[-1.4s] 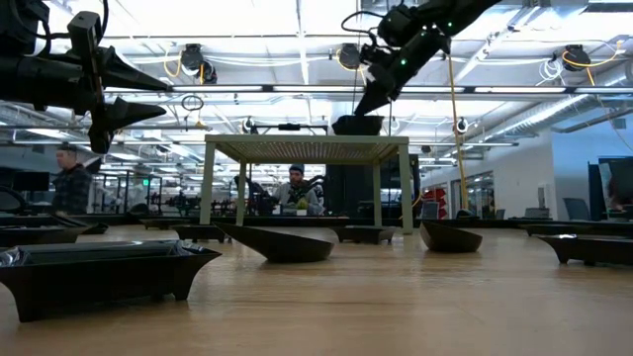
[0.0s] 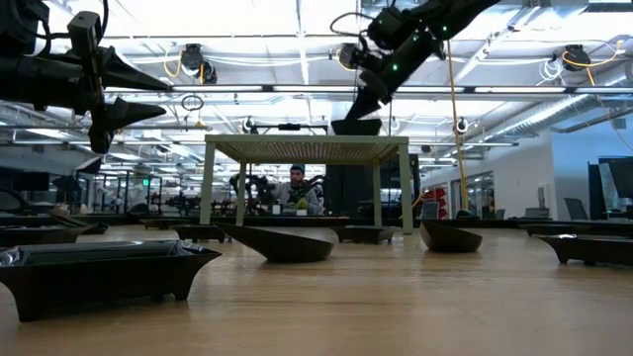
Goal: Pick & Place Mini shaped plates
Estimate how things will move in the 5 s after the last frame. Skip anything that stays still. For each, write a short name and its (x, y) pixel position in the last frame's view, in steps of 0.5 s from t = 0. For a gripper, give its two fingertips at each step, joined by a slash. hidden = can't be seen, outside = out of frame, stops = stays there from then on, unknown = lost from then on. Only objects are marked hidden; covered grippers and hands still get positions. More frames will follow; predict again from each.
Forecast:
black rectangular mini plate: (164, 223) (164, 223) (164, 223) (164, 223) (164, 223) (164, 223) (164, 223) (164, 223) (164, 223) (164, 223) (180, 191)
robot's left gripper: (169, 109)/(168, 87) (169, 108)/(168, 88) (169, 108)/(169, 87) (168, 103)/(169, 81) (169, 60)/(169, 42) (160, 77)/(167, 72) (151, 166)/(166, 165) (156, 194)/(172, 193) (148, 220)/(165, 222) (153, 222)/(164, 223) (158, 219)/(158, 219)
robot's right gripper: (347, 120)/(348, 120) (343, 74)/(345, 76) (343, 27)/(345, 30) (341, 10)/(342, 15) (339, 5)/(341, 10) outside/(340, 3) (340, 8)/(342, 12) (345, 21)/(346, 24) (346, 24)/(347, 26) (349, 30)/(350, 31) (353, 37)/(354, 38)

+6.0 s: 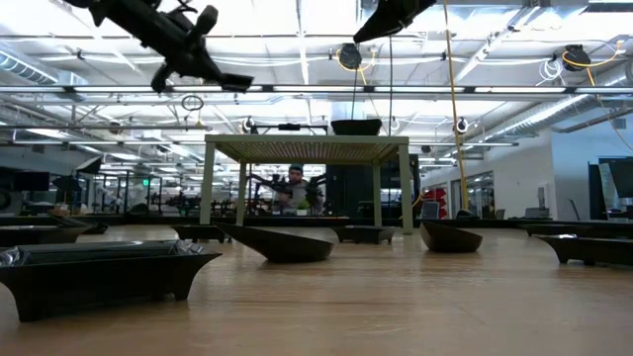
black rectangular mini plate: (233, 82) (242, 116) (247, 136) hidden hidden hidden hidden hidden hidden hidden hidden
black rectangular mini plate: (38, 238) (38, 238) (38, 238) (38, 238) (38, 238) (38, 238) (38, 238) (38, 238) (38, 238) (110, 168) (200, 79)
robot's left gripper: (226, 80)/(226, 80) (244, 124)/(245, 124) (243, 135)/(246, 132) (242, 115)/(252, 104) (162, 116)/(168, 101) (97, 157)/(95, 150) (71, 173)/(56, 165) (37, 224)/(10, 224) (43, 251)/(20, 251) (29, 232)/(28, 231) (189, 94)/(190, 92)

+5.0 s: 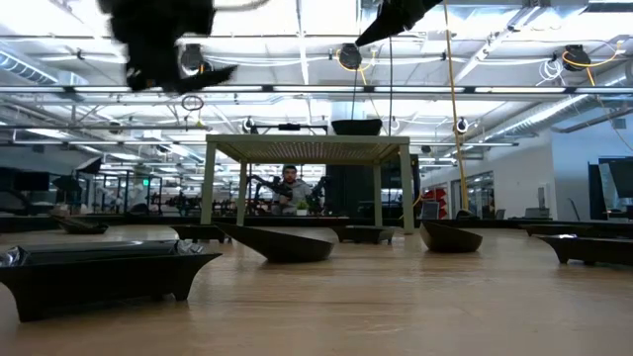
black rectangular mini plate: (200, 79) (261, 88) (266, 119) (258, 124) hidden hidden hidden hidden hidden hidden hidden
robot's left gripper: (189, 94)/(190, 92) (251, 95)/(251, 95) (257, 123)/(258, 123) (249, 129)/(250, 129) (245, 132)/(248, 131) (245, 117)/(257, 110) (215, 125)/(231, 115) (176, 207)/(195, 206) (169, 236)/(187, 239) (167, 235)/(169, 235) (210, 125)/(211, 124)
robot's right gripper: (357, 43)/(357, 43) (357, 43)/(357, 44) (361, 48)/(360, 49) (362, 49)/(361, 49) (362, 49)/(361, 50) (362, 49)/(361, 50) (362, 49)/(361, 50) (362, 49)/(361, 50) (365, 53)/(365, 54) stops

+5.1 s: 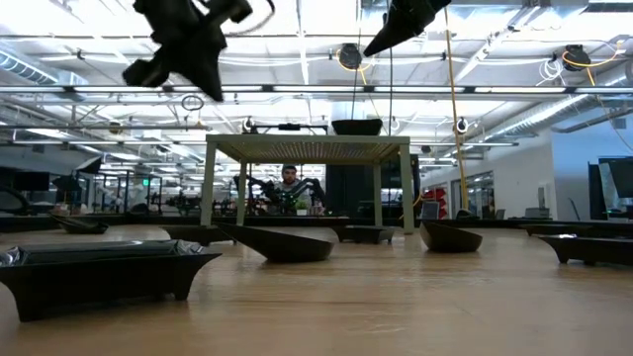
black rectangular mini plate: (199, 234) (199, 234) (199, 235) (208, 216) (234, 153) (254, 105) (254, 112) (255, 118) (256, 122) (257, 127) (258, 127)
robot's left gripper: (224, 104)/(225, 103) (197, 144)/(207, 139) (171, 237)/(192, 236) (192, 243)/(193, 242) (230, 141)/(231, 140) (252, 109)/(252, 109) (249, 119)/(250, 118) (249, 126)/(250, 125) (251, 132)/(253, 130) stops

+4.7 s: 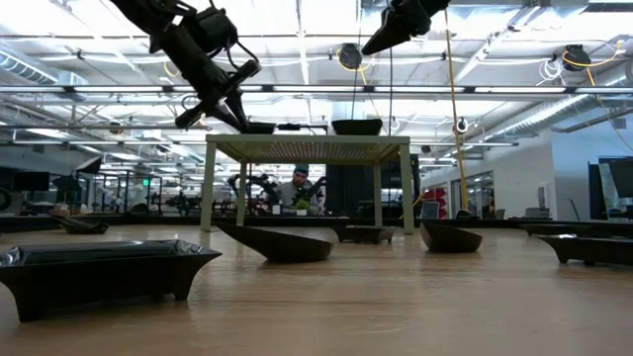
robot's left gripper: (250, 133)/(252, 131) (252, 131)/(252, 131) (246, 134)/(256, 126) (245, 101)/(255, 89) (185, 65)/(195, 39) outside outside outside outside outside outside

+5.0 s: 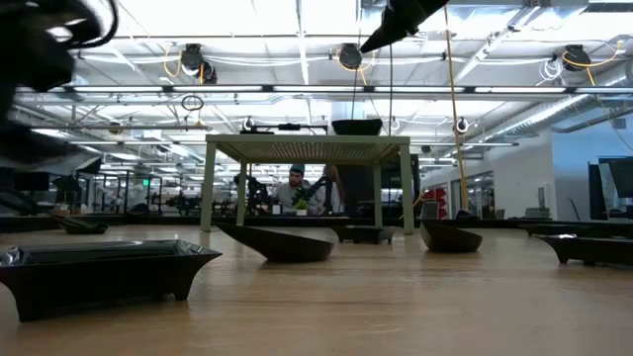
black rectangular mini plate: (32, 147) (211, 105) (259, 86) (258, 105) (257, 121) (257, 124) (260, 123) stops
robot's left gripper: outside (196, 104)/(197, 104) (248, 89)/(248, 88) (249, 119)/(249, 118) (248, 121)/(248, 120) (246, 125)/(247, 125) (247, 125)/(248, 124) (255, 119)/(256, 118) (253, 122)/(254, 121) (264, 106)/(267, 98) (266, 112)/(264, 111)

